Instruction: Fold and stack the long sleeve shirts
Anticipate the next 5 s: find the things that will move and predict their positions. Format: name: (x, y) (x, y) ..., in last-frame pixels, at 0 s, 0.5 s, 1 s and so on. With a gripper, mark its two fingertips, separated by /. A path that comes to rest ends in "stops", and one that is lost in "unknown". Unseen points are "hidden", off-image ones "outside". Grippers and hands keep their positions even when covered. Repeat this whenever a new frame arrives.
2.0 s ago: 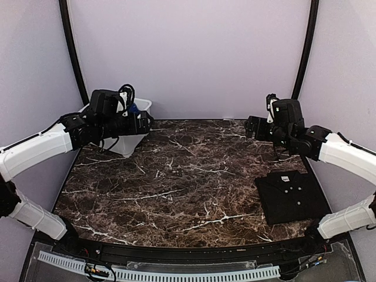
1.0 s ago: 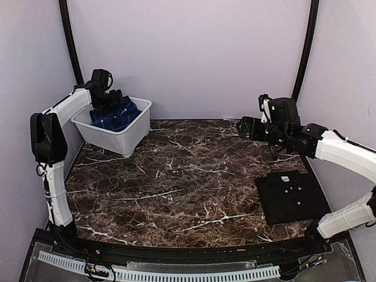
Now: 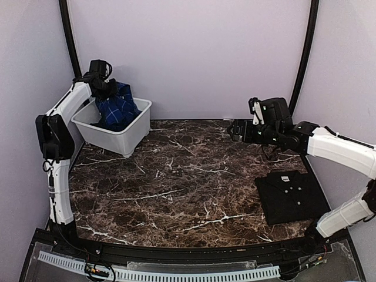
blue plaid long sleeve shirt: (117, 108) (160, 104) (211, 157) (210, 184) (210, 196) (210, 196) (209, 196) (209, 195) (206, 169) (208, 107) (210, 131)
robot's left gripper: (115, 92)/(116, 92) (168, 53)/(169, 53) (175, 90)/(182, 84) (160, 129)/(175, 122) (154, 181)/(168, 177) (169, 191)/(173, 190) (165, 180)/(165, 180) (165, 174)/(166, 174) (159, 138)/(159, 138) (120, 48)/(120, 48) (119, 30)/(120, 30)
robot's right gripper: (227, 130)/(249, 133) (234, 120)/(256, 124) (241, 119)/(264, 123) (221, 153)/(242, 151) (197, 185)/(213, 180) (202, 181)/(206, 180) (201, 178)/(212, 176) (201, 185)/(208, 183) (235, 134)/(235, 134) (299, 46)/(299, 46) (293, 36)/(293, 36)

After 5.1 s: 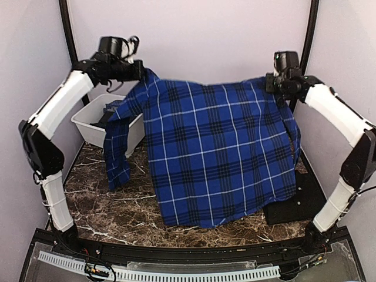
blue plaid long sleeve shirt: (210, 149) (213, 172) (213, 172) (211, 176) (203, 184) stops
white plastic bin: (113, 124) (113, 124) (113, 124) (113, 124) (113, 124) (113, 124) (113, 124) (117, 121) (126, 116) (127, 118) (127, 119)
robot's left gripper: (145, 72)/(147, 72) (157, 129)/(173, 128) (179, 180)/(193, 180) (166, 195)/(179, 196) (147, 199)/(161, 199) (129, 169)/(144, 166) (105, 169)/(118, 162) (110, 153)/(122, 146) (112, 148)/(124, 141) (128, 133)/(140, 127) (172, 122)/(185, 120)
robot's right gripper: (273, 81)/(277, 81) (253, 144)/(270, 145) (237, 165)/(254, 166) (229, 185)/(246, 185) (217, 203)/(236, 202) (224, 187)/(244, 186) (217, 177)/(236, 176) (216, 175)/(235, 174) (215, 176)/(234, 174) (216, 175)/(235, 173) (215, 168)/(235, 167)

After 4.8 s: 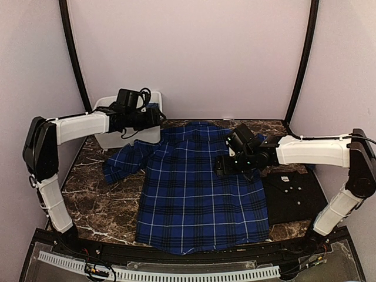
blue plaid long sleeve shirt: (201, 184) (201, 183) (195, 183) (193, 183) (193, 183) (193, 183) (194, 183) (199, 182) stops
white plastic bin: (128, 119) (126, 119) (113, 120) (110, 120) (110, 120) (109, 120) stops
robot's left gripper: (153, 123)/(166, 119) (177, 122)/(192, 121) (152, 127)/(166, 124) (151, 126)/(165, 123) (164, 121)/(179, 119) (149, 122)/(164, 119) (146, 123)/(161, 120) (143, 126)/(159, 123) (157, 125)/(173, 123) (115, 139)/(130, 133) (88, 178)/(99, 170)
robot's right gripper: (214, 169)/(234, 168) (216, 168)/(236, 166) (216, 172)/(236, 171) (210, 176)/(228, 175) (204, 135)/(217, 139) (203, 138)/(215, 143) (220, 143)/(232, 150) (231, 142)/(243, 151) (234, 144)/(248, 153) (212, 152)/(231, 154) (201, 166)/(220, 163)

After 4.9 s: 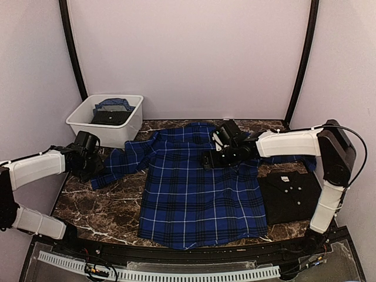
robot's left gripper: (90, 174)/(102, 166) (89, 184)/(99, 175) (93, 180)/(93, 180) (87, 132)/(87, 132) (180, 126)/(181, 126) (178, 141)/(191, 142) (141, 167)/(153, 164) (135, 180)/(147, 177) (134, 188)/(146, 185) (134, 191)/(146, 188) (134, 192)/(145, 189)
robot's right gripper: (201, 164)/(221, 162) (194, 173)/(214, 168) (194, 175)/(213, 169) (194, 169)/(214, 164) (212, 145)/(233, 145) (208, 165)/(229, 162) (185, 177)/(202, 171) (191, 189)/(204, 183) (196, 184)/(205, 181) (191, 181)/(203, 177) (183, 178)/(197, 173)

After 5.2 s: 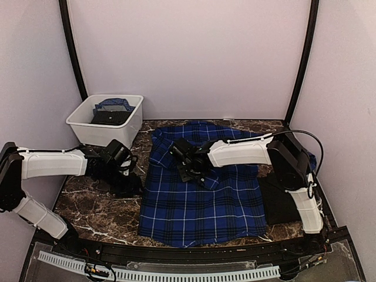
blue plaid long sleeve shirt: (206, 183) (206, 183) (206, 183) (205, 182) (206, 178) (213, 172) (219, 171) (221, 172) (220, 179) stops
robot's left gripper: (133, 196)/(145, 193) (134, 212)/(147, 210) (135, 225)/(144, 223) (133, 222)/(133, 222) (134, 210)/(134, 210) (156, 204)/(156, 204) (184, 217)/(184, 217) (191, 221)/(191, 222) (189, 223)/(198, 226) (179, 169)/(188, 169) (181, 149)/(189, 148)
robot's right gripper: (184, 175)/(195, 171) (194, 160)/(194, 160) (212, 135)/(213, 135) (207, 131)/(207, 131) (195, 107)/(195, 107) (225, 73)/(225, 74) (247, 92)/(247, 92) (256, 90)/(256, 90) (251, 116)/(252, 116) (225, 135)/(225, 135) (216, 142)/(216, 142)

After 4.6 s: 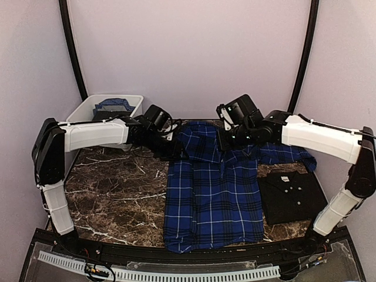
blue plaid long sleeve shirt: (219, 181) (219, 181) (219, 181) (219, 182) (219, 182) (219, 182) (219, 182) (219, 182) (219, 182) (218, 181) (206, 178)
robot's left gripper: (179, 160)/(188, 159) (183, 143)/(191, 141) (187, 142)/(193, 141) (185, 140)/(192, 139) (176, 131)/(185, 130) (167, 136)/(177, 135) (165, 145)/(176, 144) (162, 161)/(173, 160) (161, 175)/(171, 173) (167, 181)/(173, 179) (162, 175)/(163, 175)
robot's right gripper: (217, 142)/(218, 142) (213, 145)/(214, 145) (191, 182)/(192, 182) (184, 186)/(184, 186) (179, 188)/(179, 188) (174, 195)/(174, 195) (167, 191)/(182, 186) (191, 141)/(195, 141) (193, 141)/(194, 141) (192, 142)/(195, 143) (188, 133)/(196, 136)

